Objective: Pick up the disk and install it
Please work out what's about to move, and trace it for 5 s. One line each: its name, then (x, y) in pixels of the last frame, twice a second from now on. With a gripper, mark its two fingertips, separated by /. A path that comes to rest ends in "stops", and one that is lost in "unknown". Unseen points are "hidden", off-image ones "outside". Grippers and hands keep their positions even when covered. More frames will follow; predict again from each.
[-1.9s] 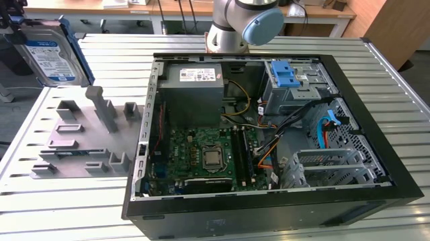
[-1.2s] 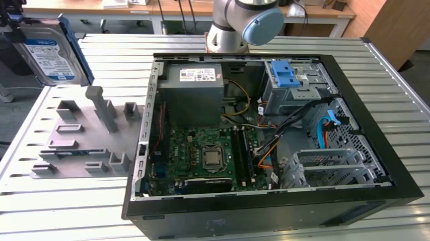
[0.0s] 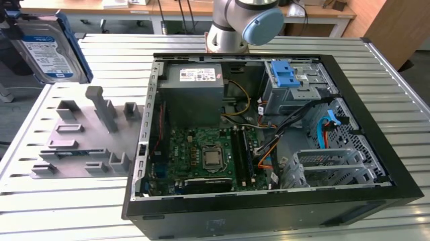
hard disk in blue caddy: (48, 48) (48, 47) (47, 46) (46, 45) (45, 43) (44, 42) (43, 40) (41, 37) (39, 34) (36, 29) (33, 24)
gripper: (26, 34)/(19, 42) (25, 33)/(18, 41) (25, 32)/(18, 40) (24, 31)/(17, 39) (22, 29)/(15, 37) (21, 27)/(14, 35) (21, 26)/(13, 34) (19, 23)/(11, 31) (15, 18)/(7, 26) (11, 13)/(3, 20) (8, 8)/outside

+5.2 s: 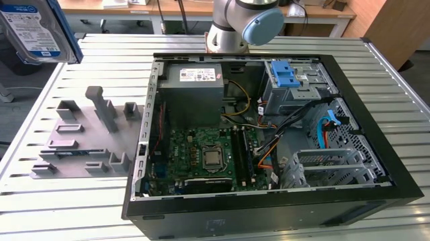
hard disk in blue caddy: (32, 22) (30, 18) (27, 13) (25, 9) (24, 7) (22, 5) (21, 3) stops
gripper: (7, 5)/outside (3, 1)/outside outside outside outside outside stops

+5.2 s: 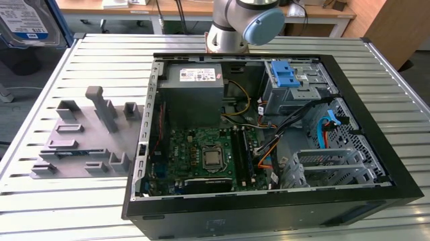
hard disk in blue caddy: (19, 3) (20, 3) (21, 3) (22, 3) (23, 3) (24, 3) (25, 3) (27, 3) (28, 3) stops

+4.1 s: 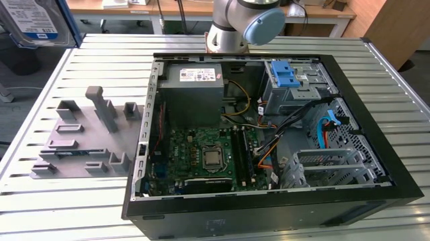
hard disk in blue caddy: (28, 3) (29, 3) (30, 3) (32, 3) (34, 3) (37, 3) (38, 4) (40, 5) (43, 5) (47, 5) (50, 5)

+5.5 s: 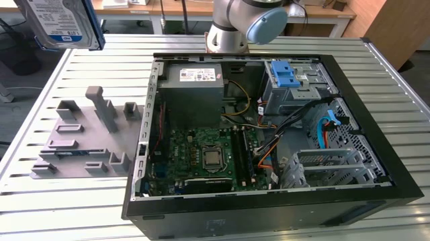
hard disk in blue caddy: (54, 5) (57, 5) (61, 5) (64, 5) (65, 5) (66, 5) (67, 5) (68, 5) (73, 5) (79, 5) (86, 5)

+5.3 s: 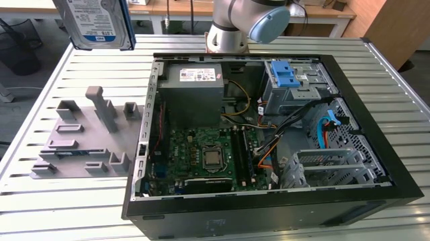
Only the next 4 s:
hard disk in blue caddy: (90, 5) (90, 5) (90, 5) (90, 5) (89, 7) (90, 9) (98, 9) (104, 9) (108, 9)

